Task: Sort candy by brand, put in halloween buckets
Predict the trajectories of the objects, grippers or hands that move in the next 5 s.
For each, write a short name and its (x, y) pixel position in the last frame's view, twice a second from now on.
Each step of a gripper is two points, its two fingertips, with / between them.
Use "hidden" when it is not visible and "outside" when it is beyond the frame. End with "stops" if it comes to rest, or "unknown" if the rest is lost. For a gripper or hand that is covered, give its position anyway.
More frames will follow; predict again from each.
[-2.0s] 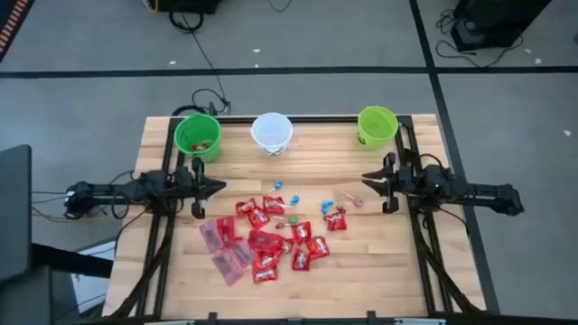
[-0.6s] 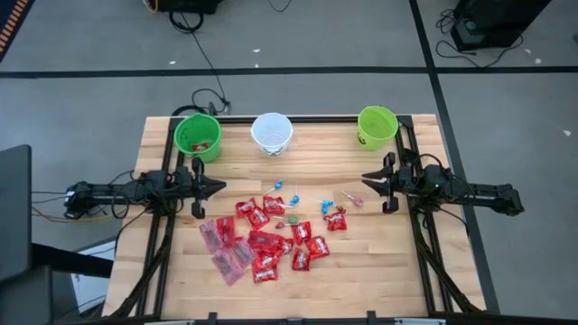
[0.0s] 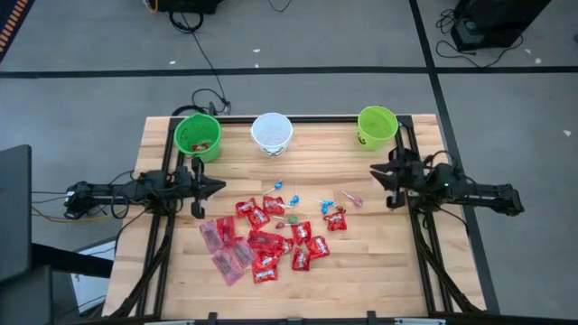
robot's left gripper: (226, 184)/(226, 185) (224, 180)/(224, 182) (233, 178)/(234, 184) (249, 178)/(251, 185) (261, 187)/(263, 195) (270, 190)/(271, 198) (271, 190)/(272, 198) (272, 185)/(274, 193) stops
robot's right gripper: (371, 171)/(371, 166) (367, 154)/(369, 151) (346, 181)/(349, 175) (332, 180)/(338, 172) (338, 192)/(343, 183) (351, 200)/(356, 192) (352, 201)/(354, 198) (343, 152)/(343, 152) (373, 114)/(375, 113) (366, 126)/(374, 122) (337, 170)/(342, 163)

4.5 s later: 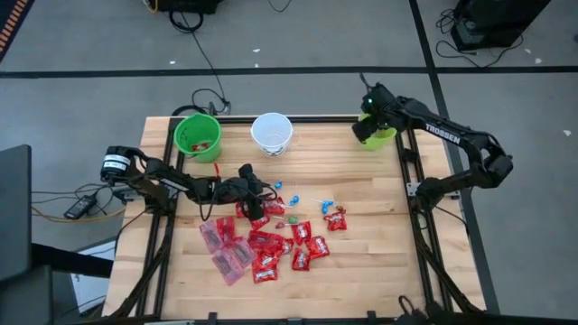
brown lollipop: (340, 209) hidden hidden hidden hidden hidden hidden hidden hidden (380, 135) (380, 135)
robot's right gripper: (366, 126)/(374, 122) (337, 170)/(342, 163) (335, 207)/(338, 201) (337, 209)/(339, 204) (341, 178)/(341, 178) (362, 133)/(362, 133) (377, 119)/(379, 117) (354, 134)/(359, 129) (322, 178)/(324, 174) (321, 207)/(322, 202) (323, 202)/(323, 201)

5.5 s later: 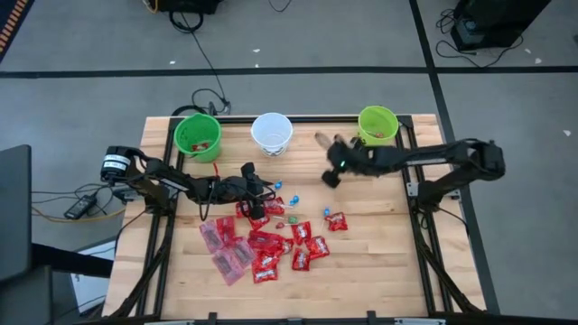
red lollipop: (282, 206) (282, 206) (282, 206) (282, 206) (282, 206) (283, 204) (290, 198) (291, 197) (292, 196) (293, 196) hidden
robot's left gripper: (274, 184)/(275, 192) (273, 184)/(275, 192) (275, 189)/(276, 196) (287, 196)/(287, 204) (286, 204)/(285, 212) (283, 204)/(283, 209) (290, 195)/(290, 200) (291, 196)/(291, 201) (292, 197)/(292, 202) (288, 188)/(289, 196) (279, 179)/(282, 189)
robot's right gripper: (332, 158)/(332, 157) (366, 118)/(367, 118) (360, 120)/(368, 117) (322, 147)/(327, 142) (317, 166)/(322, 160) (316, 174)/(321, 169) (302, 202)/(304, 195) (297, 203)/(298, 196) (295, 199)/(295, 198) (299, 186)/(299, 186) (338, 145)/(339, 144)

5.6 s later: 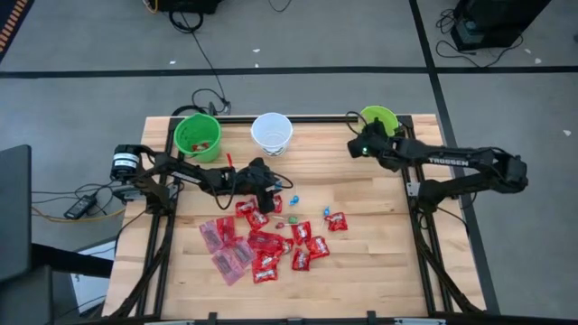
blue lollipop: (276, 187) (276, 187) (276, 187) (287, 183) (296, 196) (295, 195) (297, 198) (299, 201) (302, 206) stops
robot's left gripper: (279, 180)/(282, 189) (278, 183)/(281, 192) (276, 183)/(278, 190) (284, 185)/(284, 185) (294, 196)/(294, 197) (295, 197)/(295, 198) (294, 197)/(295, 198) (292, 192)/(293, 198) stops
robot's right gripper: (370, 133)/(372, 132) (367, 136)/(377, 134) (331, 150)/(340, 144) (313, 187)/(318, 180) (301, 195)/(305, 189) (299, 193)/(302, 189) (300, 191)/(301, 191) (311, 179)/(312, 179) (301, 206)/(304, 197) (303, 213)/(305, 202) (302, 207)/(303, 202)

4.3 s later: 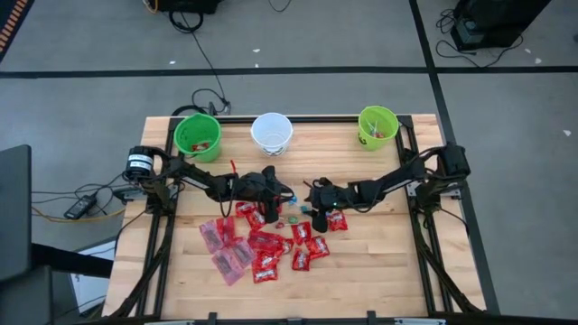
robot's right gripper: (302, 213)/(305, 201) (302, 211)/(304, 202) (306, 185)/(306, 185) (312, 179)/(313, 177) (312, 184)/(315, 180) (312, 187)/(315, 182) (304, 198)/(306, 193) (298, 202)/(299, 195) (298, 201)/(299, 200) (309, 173)/(309, 173) (356, 133)/(357, 133)

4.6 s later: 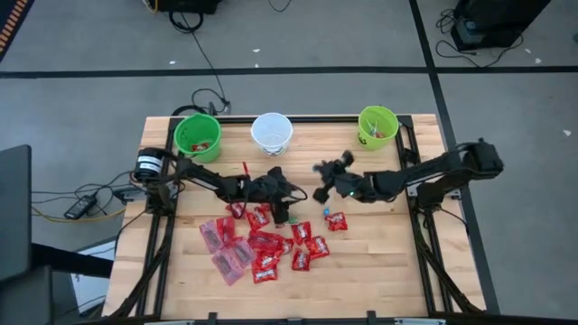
robot's left gripper: (296, 190)/(298, 201) (282, 187)/(283, 199) (280, 188)/(281, 200) (256, 182)/(258, 193) (240, 178)/(244, 188) (238, 180)/(241, 189) (245, 185)/(246, 186) (270, 188)/(270, 188) stops
robot's right gripper: (316, 165)/(316, 164) (364, 127)/(365, 127) (378, 120)/(382, 119) (356, 133)/(366, 129) (347, 137)/(357, 132) (346, 137)/(355, 132) (338, 144)/(345, 139) (297, 180)/(300, 173) (280, 191)/(282, 184) stops

